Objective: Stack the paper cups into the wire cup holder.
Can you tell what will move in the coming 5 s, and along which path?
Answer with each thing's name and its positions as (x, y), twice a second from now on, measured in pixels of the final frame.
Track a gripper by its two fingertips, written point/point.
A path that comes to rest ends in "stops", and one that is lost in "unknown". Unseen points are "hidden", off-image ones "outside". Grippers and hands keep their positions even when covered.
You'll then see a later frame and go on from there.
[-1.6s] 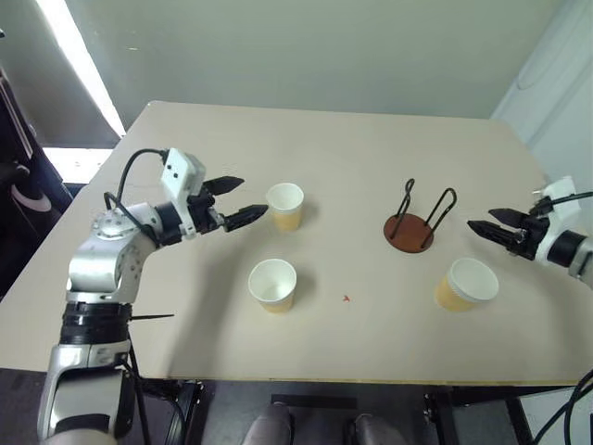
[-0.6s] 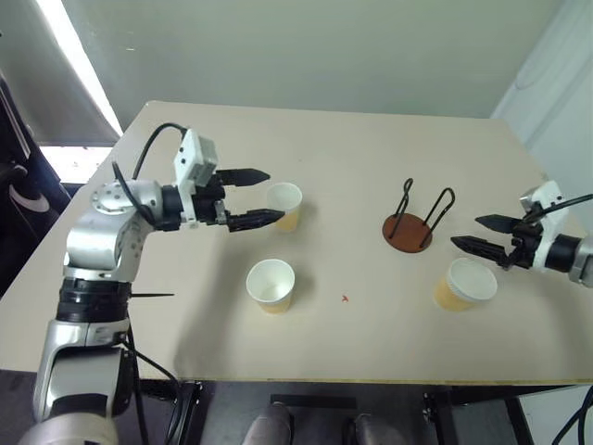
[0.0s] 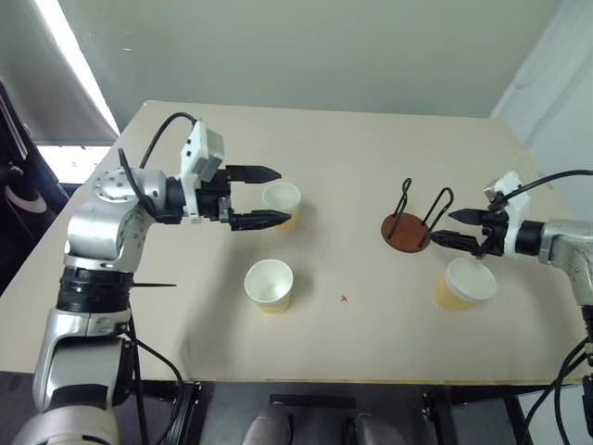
wire cup holder with wooden base: (414, 220) (401, 224) (389, 227) (374, 246) (369, 254) (364, 263) stops
left gripper: (282, 176)/(292, 216) (280, 192)/(288, 233) (279, 207)/(284, 250) (280, 215)/(284, 259) (282, 214)/(286, 258) (283, 214)/(287, 257) (287, 214)/(291, 257) stops
right gripper: (448, 214)/(427, 235) (427, 218)/(414, 233) (407, 223)/(402, 230) (393, 238)/(390, 248) (396, 240)/(388, 261) (398, 242)/(387, 275) (428, 248)/(415, 288) (465, 257)/(456, 302) (476, 263)/(468, 307) (468, 274)/(460, 301) (463, 282)/(454, 292)

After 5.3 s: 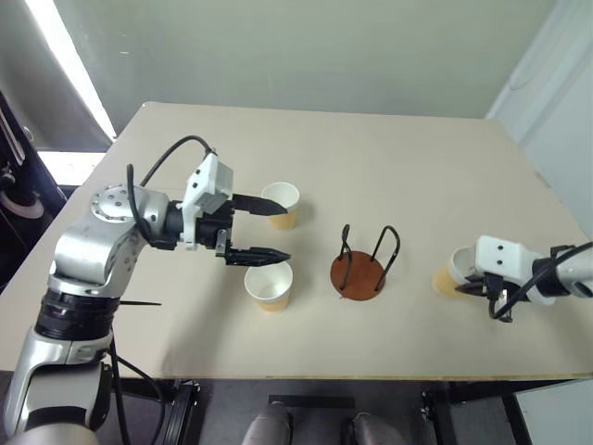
yellow paper cup: (462, 273) (412, 188) (387, 215) (368, 248) (364, 255) stops
yellow paper cup: (282, 206) (282, 206) (282, 206) (282, 206) (282, 206) (282, 206) (282, 206) (282, 206) (280, 204) (286, 197) (315, 171)
left gripper: (287, 211)/(291, 256) (286, 210)/(288, 255) (288, 210)/(291, 255) (290, 210)/(292, 253) (279, 184)/(287, 227) (274, 160)/(283, 204) (285, 184)/(285, 224) (286, 189)/(286, 227) (287, 210)/(289, 220) (295, 208)/(296, 213) (322, 186)/(325, 189)
right gripper: (464, 278)/(454, 288) (420, 199)/(408, 215) (394, 227)/(385, 240) (375, 229)/(379, 265) (361, 183)/(358, 237) (370, 173)/(361, 226) (379, 172)/(372, 223) (382, 172)/(374, 223) (387, 173)/(379, 223) (404, 166)/(396, 215) (416, 176)/(409, 225)

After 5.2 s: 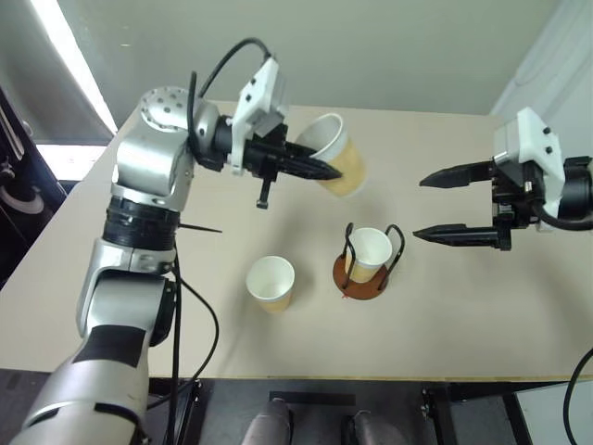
yellow paper cup: (332, 155) (357, 177) (375, 204) (374, 213) (372, 223) (372, 232) (372, 243) (368, 246) stops
left gripper: (339, 172)/(343, 175) (360, 193)/(364, 197) (377, 222)/(380, 228) (374, 229)/(376, 235) (372, 236)/(372, 245) (377, 232)/(371, 255) (391, 229)/(361, 269) (376, 212)/(351, 256) (330, 180)/(314, 231) (292, 191)/(280, 242) (287, 212)/(275, 255)
right gripper: (419, 184)/(412, 234) (427, 187)/(419, 238) (437, 194)/(428, 243) (441, 192)/(430, 241) (444, 193)/(432, 241) (454, 192)/(441, 240) (456, 191)/(443, 239) (450, 189)/(437, 239) (430, 191)/(420, 243) (408, 205)/(402, 258) (401, 209)/(395, 263)

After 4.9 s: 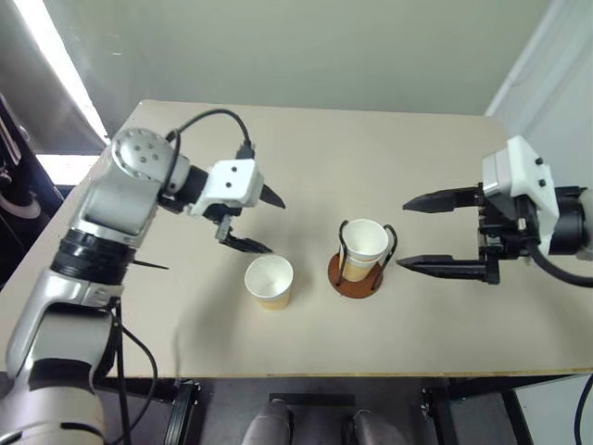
yellow paper cup: (271, 285) (271, 285) (271, 283) (271, 280) (271, 276) (273, 261) (275, 239) (284, 206) (311, 193) (334, 201) (356, 208)
left gripper: (285, 208)/(273, 251) (292, 228)/(279, 265) (292, 247)/(283, 269) (286, 257)/(286, 263) (286, 254)/(286, 259) (288, 237)/(289, 243) (289, 212)/(290, 219) (296, 175)/(298, 182) (324, 158)/(326, 167) (347, 167)/(349, 175) (371, 175)/(372, 183)
right gripper: (402, 208)/(396, 261) (400, 212)/(393, 266) (402, 214)/(394, 267) (402, 215)/(395, 267) (403, 214)/(395, 266) (405, 214)/(397, 266) (406, 215)/(399, 267) (409, 213)/(402, 268) (415, 208)/(406, 264) (434, 197)/(422, 257) (453, 186)/(437, 251)

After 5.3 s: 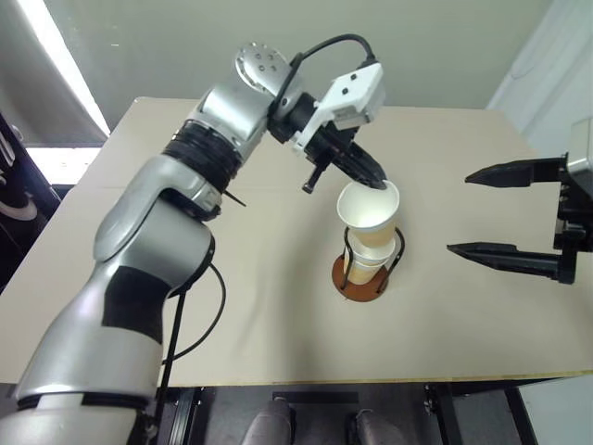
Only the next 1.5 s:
yellow paper cup: (370, 213) (366, 219) (368, 227) (373, 242)
left gripper: (385, 180)/(386, 188) (383, 187)/(384, 196) (385, 197)/(385, 205) (392, 184)/(377, 221)

